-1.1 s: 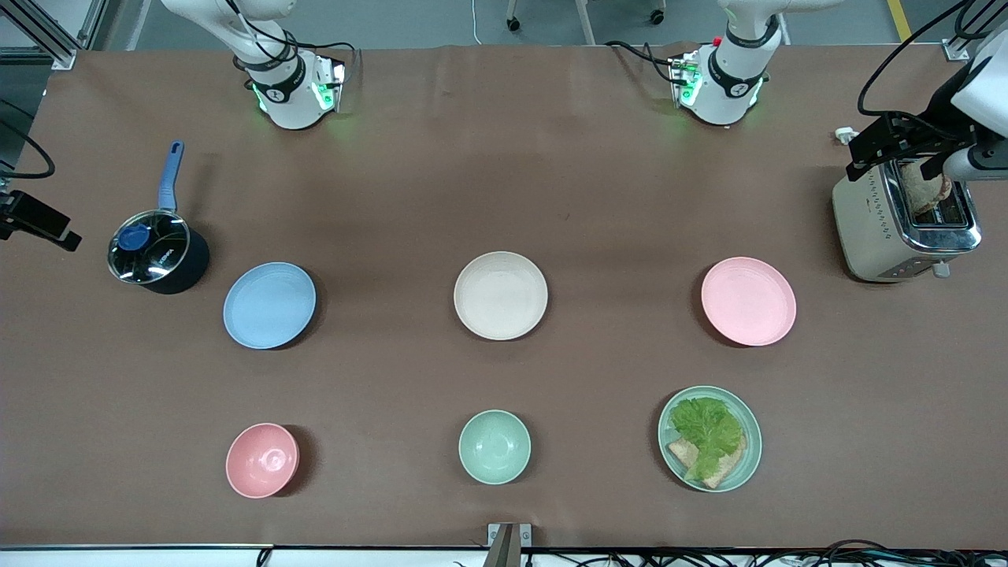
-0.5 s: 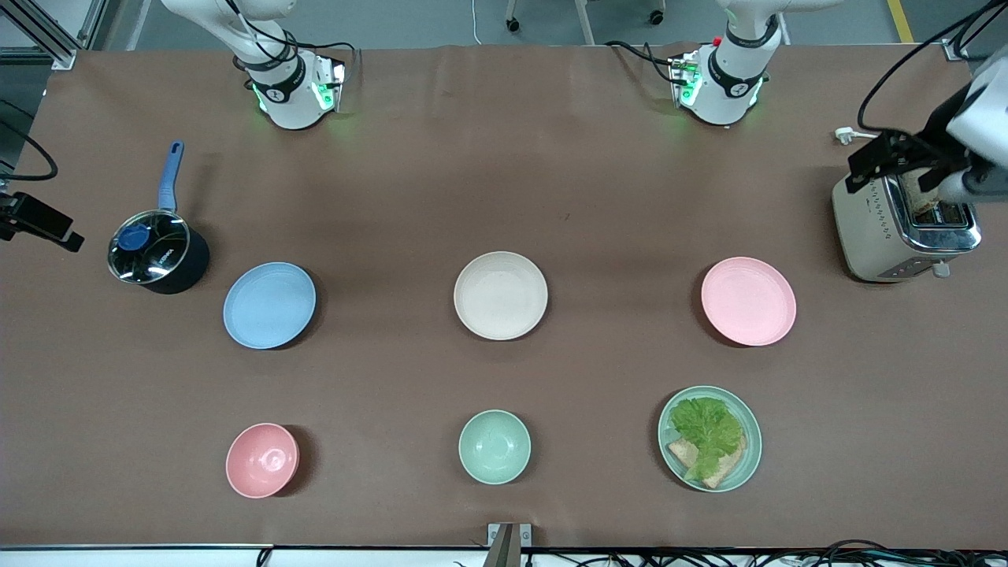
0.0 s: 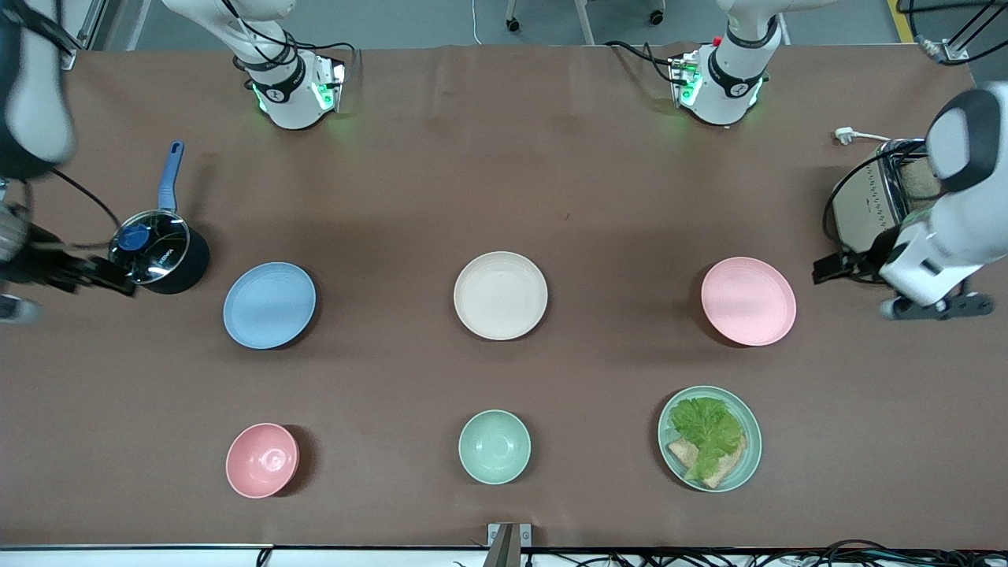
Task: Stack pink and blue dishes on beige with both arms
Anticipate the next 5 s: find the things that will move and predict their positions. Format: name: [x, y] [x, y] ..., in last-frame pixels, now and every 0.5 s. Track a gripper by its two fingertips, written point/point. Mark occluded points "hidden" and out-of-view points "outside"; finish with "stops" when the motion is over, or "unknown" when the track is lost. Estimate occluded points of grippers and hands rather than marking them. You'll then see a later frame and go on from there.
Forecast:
blue plate: [269, 306] [269, 306] [269, 306] [269, 306] [268, 307] [253, 304] [238, 301] [281, 295] [378, 278] [435, 267] [470, 269]
pink plate: [748, 301] [748, 301] [748, 301] [747, 302] [733, 313] [653, 299] [573, 286] [516, 283] [502, 289] stops
robot's left gripper: [816, 280]/[869, 277] [800, 305]/[844, 306] [784, 313]/[815, 313] [785, 312]/[799, 312] [782, 317]/[785, 317] [742, 310]/[744, 311] [630, 279]/[633, 279] [548, 271]/[551, 271] [545, 284]/[547, 283] [533, 286]/[546, 284] [575, 306]/[618, 296]
robot's right gripper: [82, 289]/[135, 293] [187, 314]/[230, 312] [211, 314]/[247, 312] [222, 311]/[242, 310] [230, 308]/[236, 308] [227, 306]/[230, 306] [189, 307]/[191, 307] [213, 291]/[216, 290] [336, 280]/[338, 279] [389, 268]/[392, 268] [424, 270]/[426, 270]

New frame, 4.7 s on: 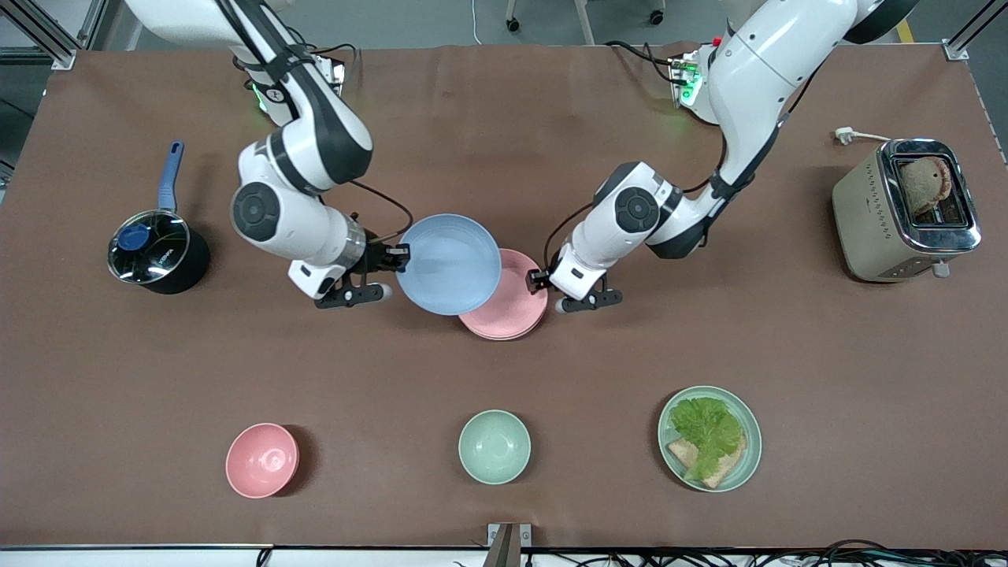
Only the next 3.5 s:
blue plate: [447, 265] [481, 271] [500, 272] stops
robot's left gripper: [532, 291]/[554, 288] [617, 309]/[665, 297] [783, 309]/[849, 301] [889, 242]/[965, 240] [881, 207]/[958, 204] [868, 187]/[944, 184] [839, 157]/[910, 156] [842, 157]/[913, 159]
robot's right gripper: [401, 267]/[403, 267] [436, 272]/[438, 272] [455, 273]/[457, 273] [459, 274]/[464, 273] [424, 290]/[459, 286] [257, 287]/[308, 290] [45, 205]/[101, 217] outside/[56, 194]

